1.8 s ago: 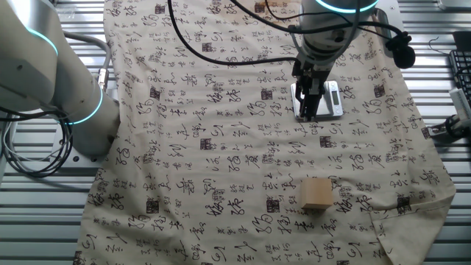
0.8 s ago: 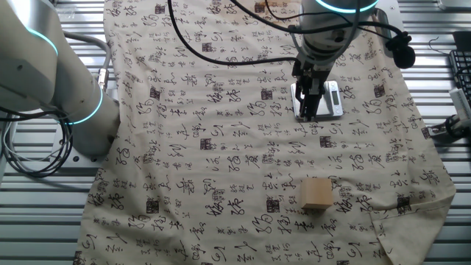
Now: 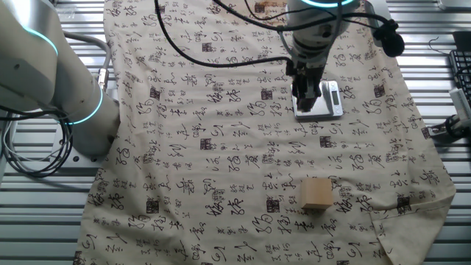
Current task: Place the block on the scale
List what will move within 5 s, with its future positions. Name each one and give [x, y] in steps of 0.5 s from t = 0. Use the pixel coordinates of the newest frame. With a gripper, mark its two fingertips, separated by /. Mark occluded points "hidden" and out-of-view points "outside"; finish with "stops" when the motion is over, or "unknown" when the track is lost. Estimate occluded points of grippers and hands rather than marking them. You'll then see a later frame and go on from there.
gripper: [298, 87]/[302, 111] [301, 97]/[302, 102] [301, 100]/[301, 100] [304, 107]/[304, 107] [307, 114]/[307, 114] [308, 123]/[308, 123] [307, 131]/[307, 131] [304, 142]/[304, 142] [304, 149]/[304, 149] stops

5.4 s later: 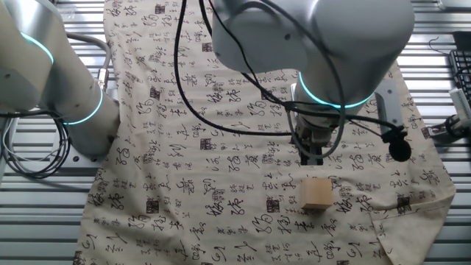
gripper: [303, 152]/[303, 152] [303, 152]/[303, 152] [303, 152]/[303, 152] [303, 153]/[303, 153] [303, 153]/[303, 153] [303, 153]/[303, 153] [303, 153]/[303, 153] [308, 153]/[308, 153] [313, 161]/[313, 161] [316, 167]/[316, 167] [319, 168]/[319, 172]

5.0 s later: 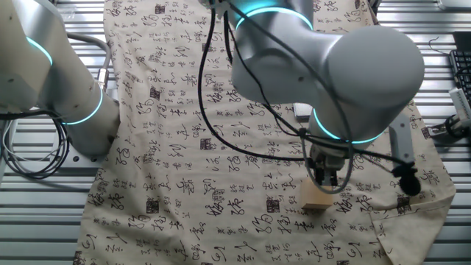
gripper: [318, 169]/[318, 169] [321, 165]/[321, 179] [324, 167]/[326, 183] [325, 170]/[329, 196] [326, 169]/[331, 202] [327, 171]/[331, 205] [328, 173]/[331, 207] [323, 174]/[326, 208] [321, 175]/[324, 208] stops

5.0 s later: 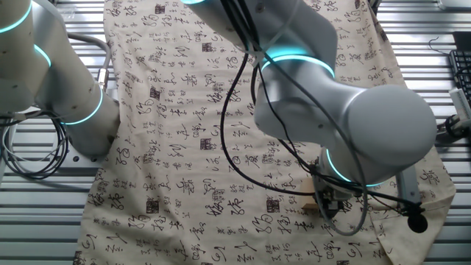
wooden block: [316, 193] [316, 193] [316, 193] [316, 193] [316, 193] [316, 193] [317, 193] [318, 191] [319, 185] [322, 175] [326, 165]
gripper: [319, 177]/[322, 210] [317, 177]/[320, 210] [317, 178]/[319, 210] [317, 178]/[319, 209] [317, 182]/[318, 206] [317, 182]/[318, 206] [317, 181]/[318, 206] [319, 178]/[321, 203] [320, 174]/[322, 199] [325, 163]/[329, 187] [327, 151]/[331, 174]

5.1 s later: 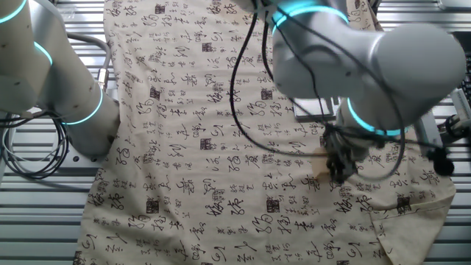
wooden block: [327, 163] [328, 151] [328, 143] [330, 139] [333, 136] stops
gripper: [327, 151]/[331, 174] [328, 137]/[333, 160] [327, 131]/[333, 153] [333, 124]/[339, 146] [334, 123]/[341, 145] stops

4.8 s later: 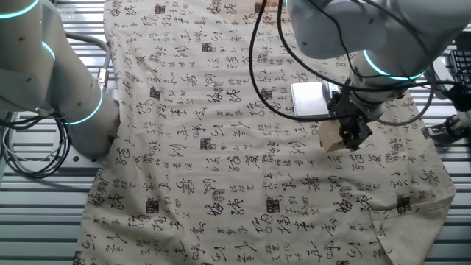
wooden block: [334, 135] [335, 131] [333, 123] [328, 117] [326, 108] [323, 100] [321, 94] stops
gripper: [333, 123]/[342, 145] [336, 116]/[343, 138] [334, 110]/[340, 132] [329, 104]/[334, 124] [327, 95]/[332, 116] [324, 90]/[329, 111] [322, 81]/[326, 102] stops

